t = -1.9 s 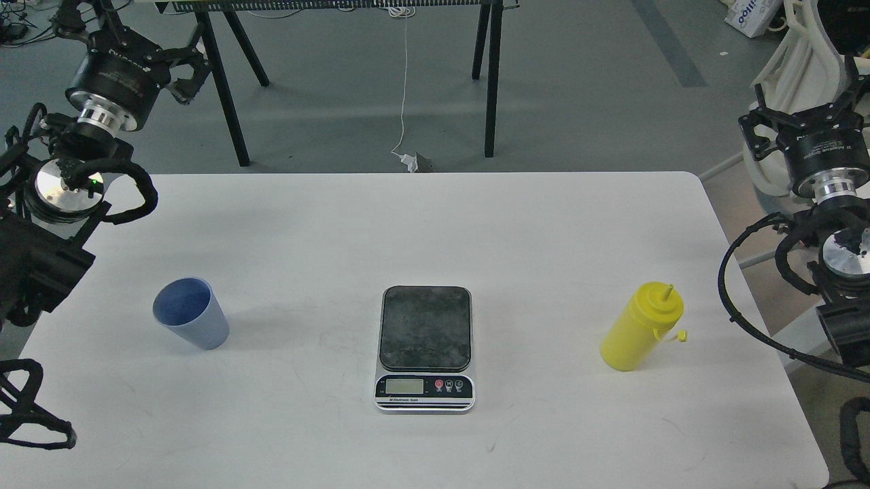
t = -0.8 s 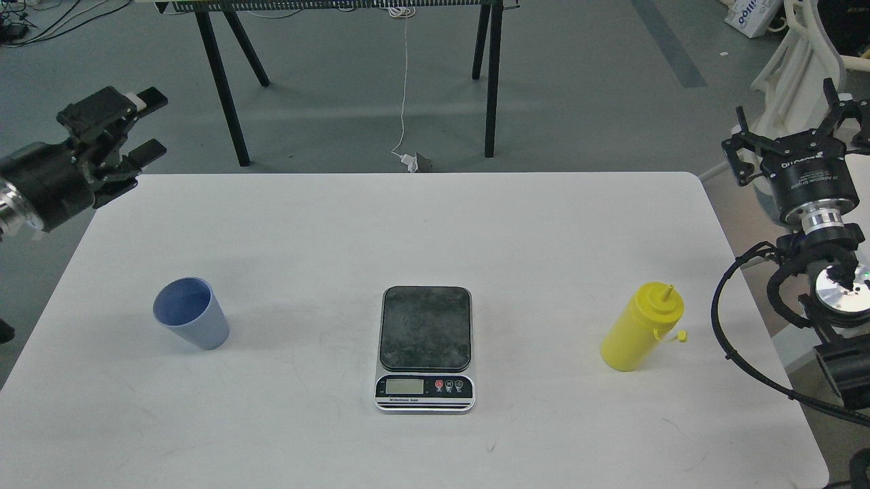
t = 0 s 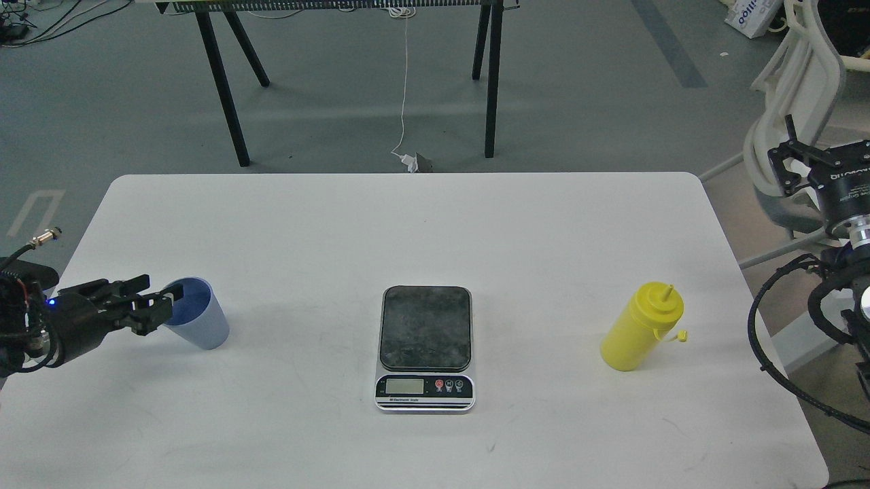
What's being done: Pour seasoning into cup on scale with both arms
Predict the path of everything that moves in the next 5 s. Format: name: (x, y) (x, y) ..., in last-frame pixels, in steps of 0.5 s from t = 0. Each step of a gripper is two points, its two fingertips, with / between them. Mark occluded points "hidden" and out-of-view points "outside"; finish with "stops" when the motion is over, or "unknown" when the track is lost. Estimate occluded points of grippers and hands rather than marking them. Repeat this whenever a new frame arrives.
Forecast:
blue plastic cup: (192, 314) (195, 305) (290, 226) (429, 296) (423, 312) stops
robot's left gripper: (184, 292)/(155, 283) (176, 302)/(174, 301) (266, 212)/(264, 212) (427, 278)/(426, 276) (423, 297)/(419, 290) (439, 303)/(411, 263) (455, 102)/(423, 127) outside outside outside outside
robot's right gripper: outside/(797, 114) outside/(803, 116) outside/(814, 124) outside/(856, 119) outside/(856, 104) outside/(858, 116) outside/(812, 209) (811, 330)/(734, 335) (705, 363)/(645, 369) (673, 343)/(616, 349) (674, 321)/(621, 325)

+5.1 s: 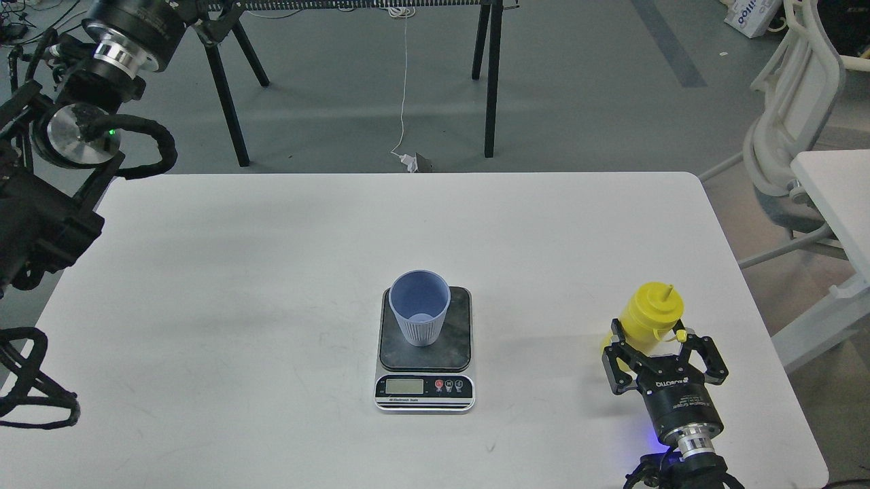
yellow squeeze bottle: (642, 326) (644, 323) (646, 192) (568, 142) (486, 140) (407, 140) (389, 160) (424, 153) (572, 125) (655, 155) (659, 279)
robot's left gripper: outside outside outside outside outside/(215, 46) (152, 11)/(223, 56) (147, 9)/(218, 55) (137, 5)/(210, 51) (136, 5)/(208, 52) stops
robot's right gripper: (672, 314)/(622, 318) (652, 293)/(627, 296) (651, 150)/(624, 165) (542, 74)/(536, 96) (419, 115)/(432, 122) (374, 170)/(388, 162) (361, 189)/(375, 178) (394, 177)/(408, 168) (540, 98)/(547, 109) (649, 115)/(632, 135) (672, 241)/(650, 250)

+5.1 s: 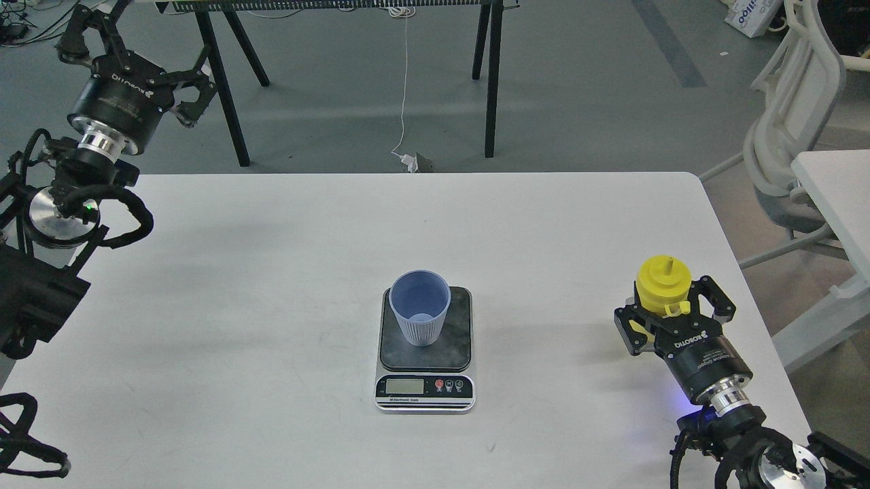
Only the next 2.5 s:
yellow squeeze bottle: (658, 300) (630, 322) (631, 331) stops
robot's right gripper: (660, 264)/(638, 271) (634, 289)/(608, 296) (660, 308)/(605, 321) (705, 384)/(647, 402) outside/(820, 300) (828, 73)/(750, 111)

